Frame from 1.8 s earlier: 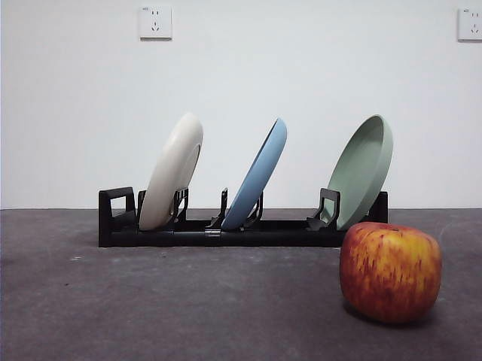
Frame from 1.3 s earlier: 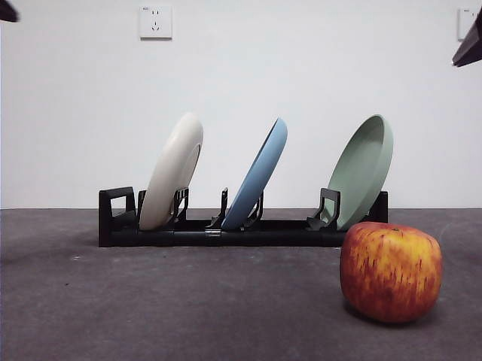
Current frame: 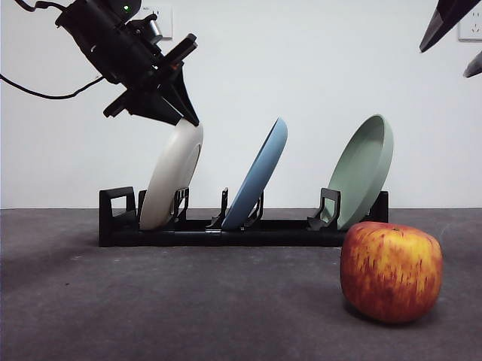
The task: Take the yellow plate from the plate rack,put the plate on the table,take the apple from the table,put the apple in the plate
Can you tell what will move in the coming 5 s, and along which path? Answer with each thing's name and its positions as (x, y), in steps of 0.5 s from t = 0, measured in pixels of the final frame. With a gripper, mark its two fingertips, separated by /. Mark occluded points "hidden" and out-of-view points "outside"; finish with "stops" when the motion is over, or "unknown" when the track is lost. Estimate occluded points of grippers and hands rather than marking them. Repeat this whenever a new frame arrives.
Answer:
pale cream plate: (172, 172) (162, 62) (143, 25) (151, 187) (158, 273) (157, 279) stops
red and yellow apple: (390, 272) (390, 272) (390, 272) (390, 272) (390, 272) (390, 272) (390, 272) (380, 241) (293, 196) (179, 184) (172, 248)
left gripper: (185, 126)/(198, 126) outside outside (202, 166)/(208, 178) (203, 237)/(232, 261) outside outside outside outside outside outside
right gripper: (421, 52)/(465, 76) (421, 52)/(465, 76) (422, 53)/(465, 77) (421, 53)/(465, 77) (417, 53)/(465, 80) (376, 115)/(441, 137) (344, 216)/(425, 218) (335, 241)/(418, 225) (253, 207)/(330, 191) (142, 199)/(211, 188) (133, 264)/(206, 250)

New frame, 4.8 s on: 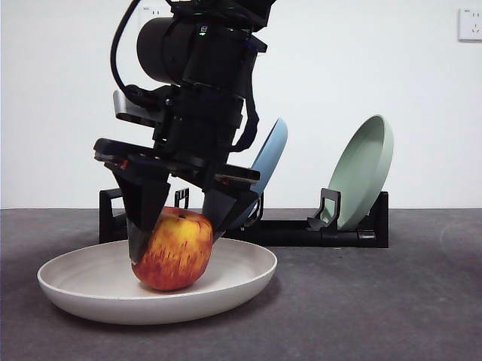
right gripper: (135, 263)/(206, 247) (129, 264)/(206, 254) (122, 168)/(206, 178) (148, 72)/(222, 95) outside (377, 39)/(380, 45) (405, 85)/(407, 92) stops

